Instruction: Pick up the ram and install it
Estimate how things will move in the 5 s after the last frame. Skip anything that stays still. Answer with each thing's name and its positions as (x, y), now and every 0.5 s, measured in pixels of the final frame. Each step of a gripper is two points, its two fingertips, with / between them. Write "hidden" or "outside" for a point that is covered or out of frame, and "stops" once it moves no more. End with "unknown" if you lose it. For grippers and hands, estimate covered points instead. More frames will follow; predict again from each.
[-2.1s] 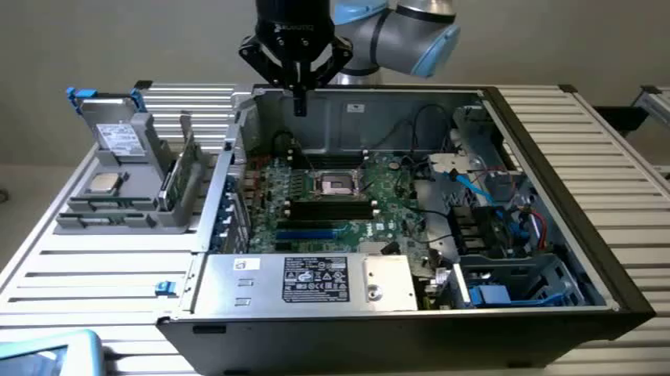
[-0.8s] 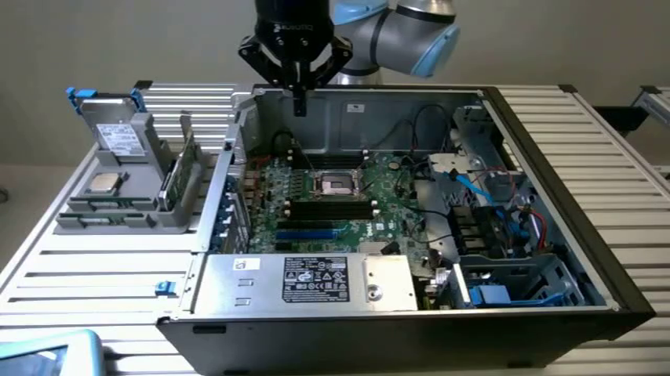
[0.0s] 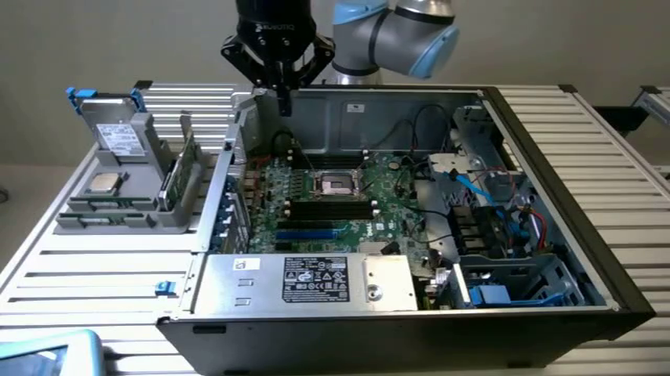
gripper: (288, 112)/(287, 112) (275, 111)/(274, 111) (263, 108)/(262, 108) (249, 106)/(248, 106) (232, 105)/(231, 105) (215, 105)/(214, 105) (197, 105)/(197, 105) (180, 105)/(179, 105) (163, 105)/(162, 105) (145, 105)/(145, 105) (129, 106)/(129, 106)

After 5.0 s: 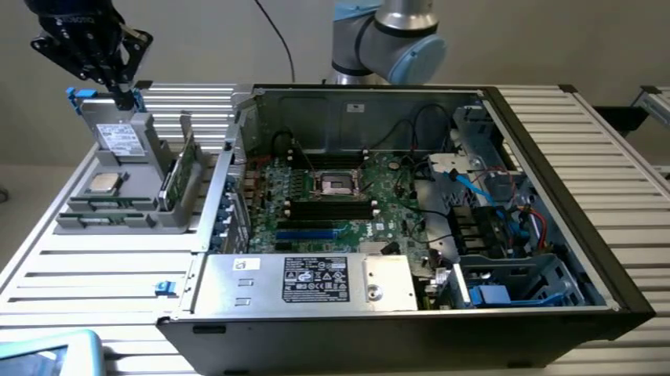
gripper: (129, 106)/(129, 106) (115, 107)/(114, 107) (102, 109)/(102, 109) (87, 110)/(87, 110) (74, 112)/(73, 112) stops

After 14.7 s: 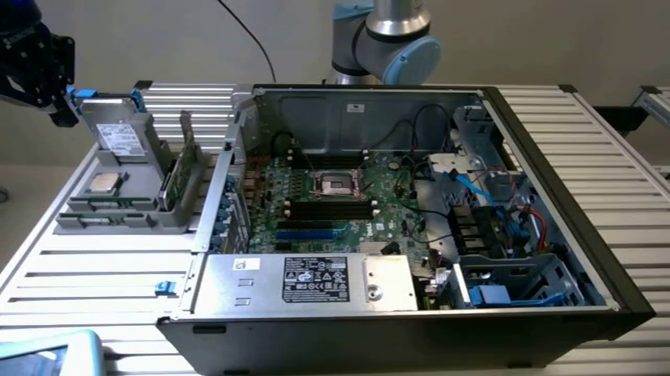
gripper: (68, 124)/(68, 124) (70, 122)/(66, 126) (75, 118)/(60, 130) (77, 116)/(58, 133) (79, 120)/(61, 137) (81, 125)/(64, 143) (83, 131)/(66, 148) (86, 136)/(70, 153) (88, 141)/(73, 159) (90, 148)/(75, 166) (92, 154)/(78, 172)

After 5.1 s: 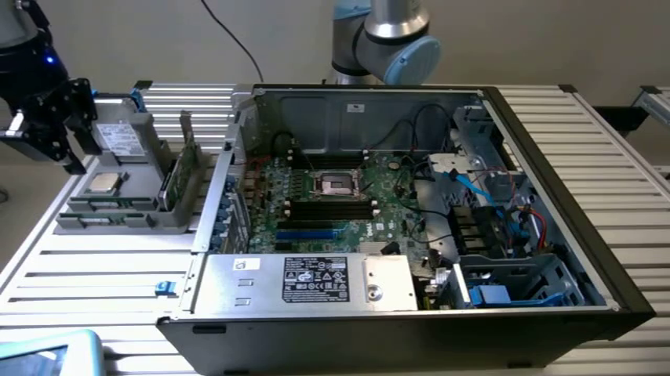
gripper: (93, 154)/(78, 173) (95, 161)/(81, 179) (97, 168)/(82, 187) (101, 173)/(87, 191) (104, 177)/(90, 196) (106, 181)/(93, 200) (107, 183)/(94, 201) (109, 185)/(96, 203) (111, 189)/(99, 207) (114, 193)/(101, 211) (116, 196)/(104, 215)

